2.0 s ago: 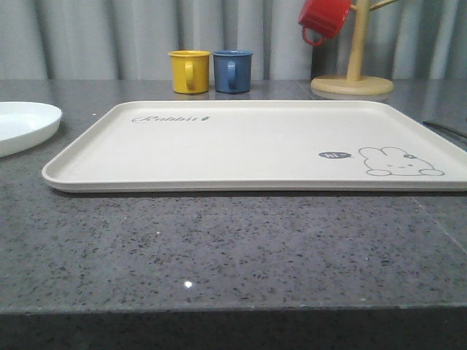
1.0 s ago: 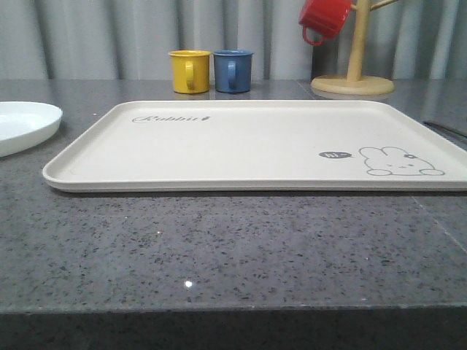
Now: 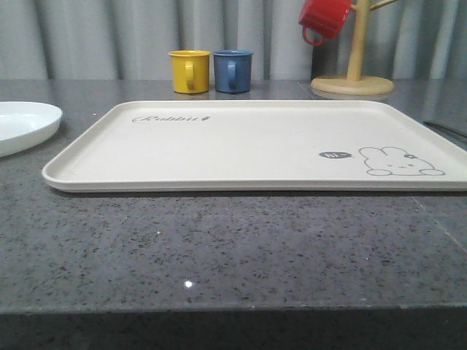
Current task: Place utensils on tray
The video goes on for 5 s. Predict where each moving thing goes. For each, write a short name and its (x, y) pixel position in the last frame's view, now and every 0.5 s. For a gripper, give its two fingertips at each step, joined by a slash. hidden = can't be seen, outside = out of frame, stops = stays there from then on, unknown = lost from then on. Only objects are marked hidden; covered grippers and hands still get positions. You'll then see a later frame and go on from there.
white plate: (7, 129) (7, 129) (7, 129) (7, 129) (8, 125) (14, 105) (39, 76) (104, 93) (159, 125) (182, 139) (182, 139)
robot's left gripper: outside outside outside outside outside outside outside (113, 76)/(114, 76) (120, 112)/(134, 108) (117, 57)/(144, 50) outside

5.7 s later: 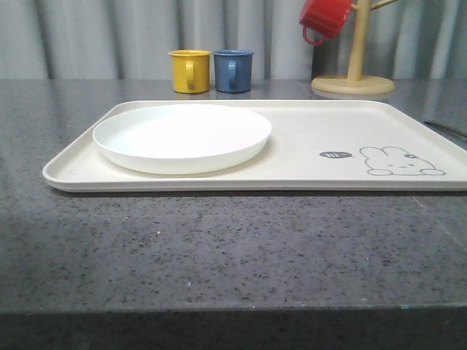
metal fork: (457, 133) (457, 133) (457, 133) (457, 133) (457, 133) (437, 135) (386, 138) (336, 142) (306, 144) (308, 145) (309, 146)
robot's right gripper: outside outside outside outside outside outside (372, 69)/(378, 68) (317, 108)/(324, 109) (297, 127)/(315, 129) (345, 46)/(374, 45) outside

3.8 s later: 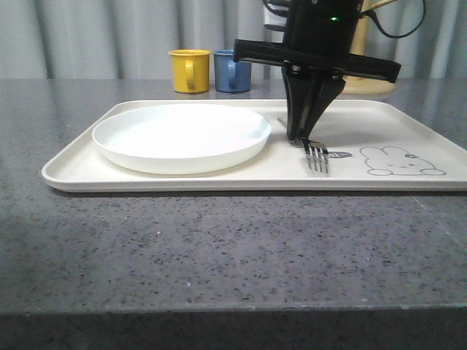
metal chopsticks: hidden hidden hidden hidden hidden hidden (441, 103) (360, 119) (350, 141) (347, 146) (347, 146)
robot's right gripper: (303, 128)/(309, 129) (302, 98)/(329, 100) outside outside outside outside outside (368, 118)/(381, 122) (358, 124)/(385, 132) (416, 84)/(446, 86) outside

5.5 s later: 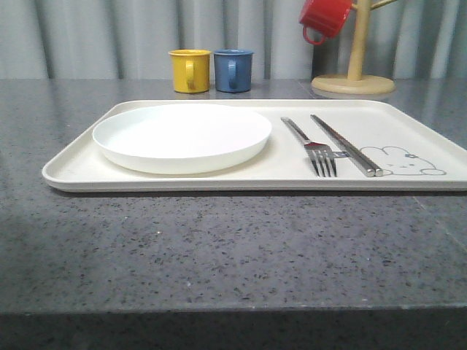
metal spoon: hidden hidden hidden (414, 90) (404, 120) (396, 144) stops
robot's right gripper: outside outside outside (411, 85)/(417, 86) (385, 128)/(397, 131) (404, 77)/(426, 80) outside outside outside outside outside

